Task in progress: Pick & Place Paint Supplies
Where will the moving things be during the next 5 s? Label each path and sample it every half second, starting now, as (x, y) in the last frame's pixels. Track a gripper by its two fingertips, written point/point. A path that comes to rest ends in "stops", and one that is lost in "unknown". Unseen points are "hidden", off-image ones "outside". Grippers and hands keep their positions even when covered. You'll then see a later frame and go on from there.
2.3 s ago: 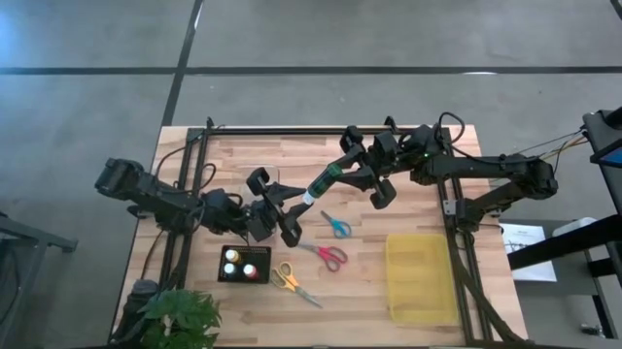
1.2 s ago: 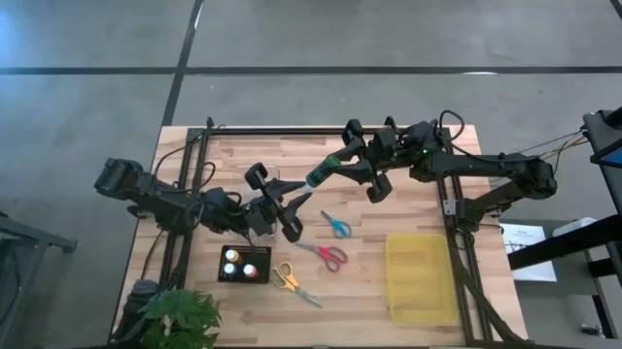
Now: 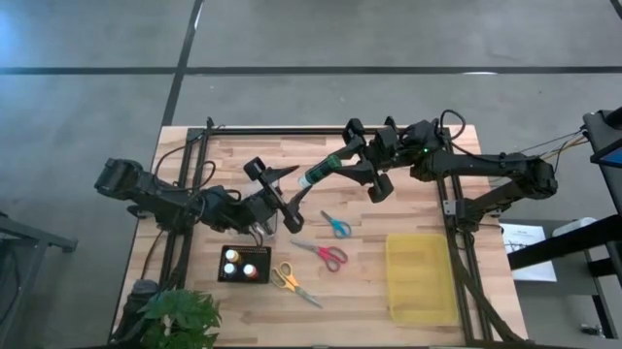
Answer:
green paint bottle: (320, 171) (319, 171) (317, 171) (298, 176) (269, 206) hidden hidden hidden hidden hidden hidden
robot's left gripper: (299, 164)/(312, 182) (303, 169)/(309, 178) (303, 168)/(309, 177) (282, 172)/(287, 181) (252, 199)/(252, 208) (251, 233)/(248, 242) (252, 244)/(249, 252) stops
robot's right gripper: (335, 174)/(330, 163) (335, 173)/(330, 162) (336, 176)/(329, 161) (343, 192)/(329, 166) (340, 197)/(328, 174) (346, 197)/(334, 175) stops

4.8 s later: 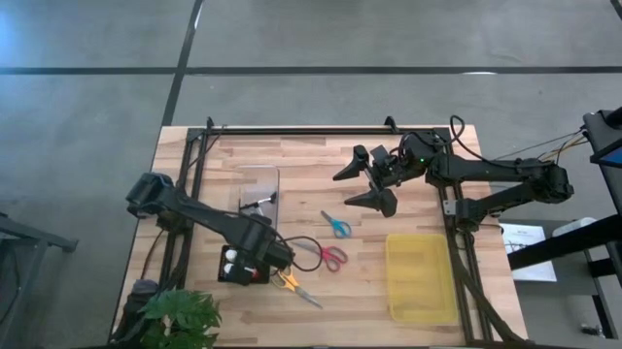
robot's left gripper: (252, 248)/(249, 256) (250, 248)/(247, 256) (248, 246)/(245, 256) (249, 235)/(246, 243) (289, 236)/(285, 245) (294, 257)/(289, 265) (301, 243)/(296, 251) (299, 234)/(296, 243) (292, 266)/(288, 273) (287, 269)/(283, 277) (287, 267)/(282, 275)
robot's right gripper: (345, 202)/(333, 180) (345, 201)/(333, 179) (345, 201)/(333, 179) (345, 201)/(333, 179) (344, 211)/(335, 190) (351, 222)/(341, 203) (345, 235)/(336, 215) (342, 249)/(338, 225) (332, 241)/(336, 220) (330, 227)/(335, 216) (325, 222)/(331, 213)

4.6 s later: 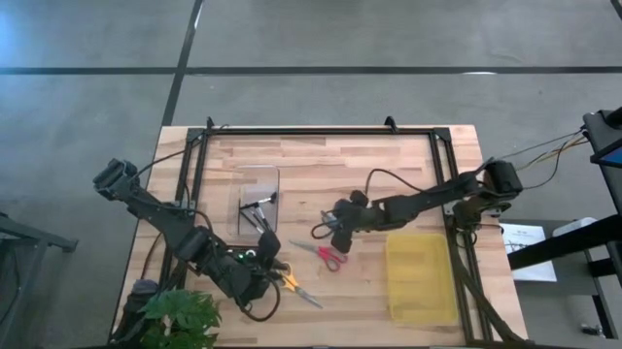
robot's right gripper: (329, 227)/(334, 216) (324, 223)/(330, 213) (327, 224)/(332, 215) (329, 218)/(330, 217) (329, 217)/(329, 216) (341, 232)/(341, 232) (385, 259)/(385, 259) (417, 272)/(417, 272) (423, 273)/(423, 273) (423, 273)/(423, 273) (422, 276)/(428, 269)

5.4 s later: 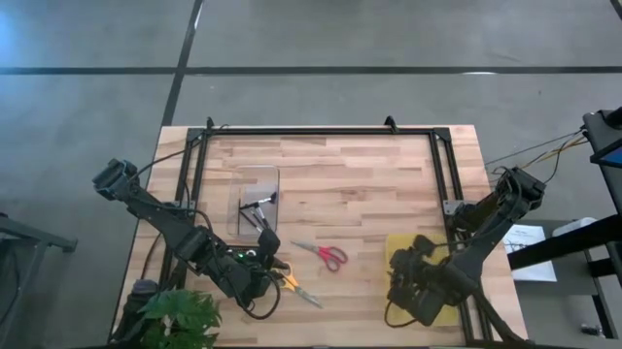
red scissors: (323, 254) (323, 254) (323, 254) (323, 254) (324, 254) (328, 251) (332, 249) stops
robot's right gripper: (390, 272)/(397, 259) (347, 253)/(352, 240) (321, 249)/(322, 235) (309, 255)/(310, 243) (312, 253)/(314, 241) (316, 250)/(317, 245) (321, 248)/(321, 246) (326, 248)/(326, 248) (334, 252)/(334, 252) (351, 267)/(351, 267) (353, 269)/(353, 262)

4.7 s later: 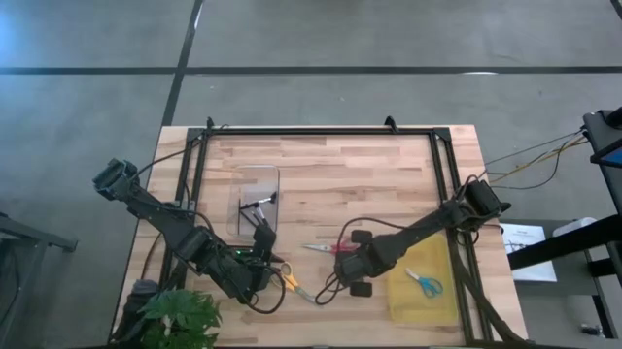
red scissors: (334, 250) (334, 250) (334, 250) (334, 250) (335, 249) (339, 246) (347, 241) (393, 264) (417, 282) (412, 289) (410, 287)
robot's left gripper: (284, 261)/(281, 269) (284, 261)/(281, 269) (284, 261)/(281, 269) (284, 261)/(281, 269) (285, 261)/(281, 270) (285, 261)/(281, 270) (285, 261)/(281, 270) (286, 262)/(282, 270) (287, 263)/(284, 272) (288, 269)/(284, 277) (285, 289)/(279, 297)
robot's right gripper: (352, 266)/(352, 266) (353, 271)/(353, 260) (353, 266)/(353, 254) (352, 268)/(352, 256) (353, 266)/(353, 259) (351, 261)/(351, 260) (358, 262)/(358, 261) (409, 290)/(409, 289) (426, 309)/(426, 308) (422, 314)/(429, 305) (418, 312)/(425, 301)

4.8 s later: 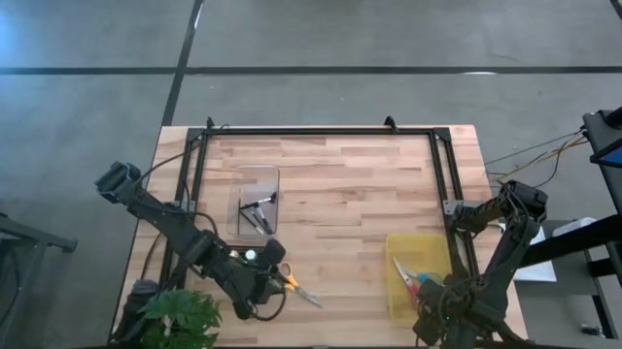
yellow scissors: (294, 284) (294, 284) (294, 284) hidden hidden hidden hidden (303, 292) (318, 283) (336, 272) (349, 267)
robot's left gripper: (290, 283)/(285, 291) (282, 297)/(276, 304) (285, 294)/(280, 301) (285, 286)/(282, 294) (286, 287)/(282, 295) (285, 286)/(281, 294) (283, 286)/(280, 293) (289, 285)/(286, 291) (306, 285)/(306, 286) (328, 271)/(328, 272) (339, 268)/(339, 270)
robot's right gripper: (420, 314)/(428, 303) (417, 314)/(423, 302) (414, 316)/(420, 305) (414, 317)/(420, 305) (414, 317)/(420, 305) (415, 318)/(421, 305) (413, 317)/(420, 305) (413, 318)/(419, 305) (412, 317)/(417, 304) (401, 309)/(406, 296) (382, 292)/(388, 279)

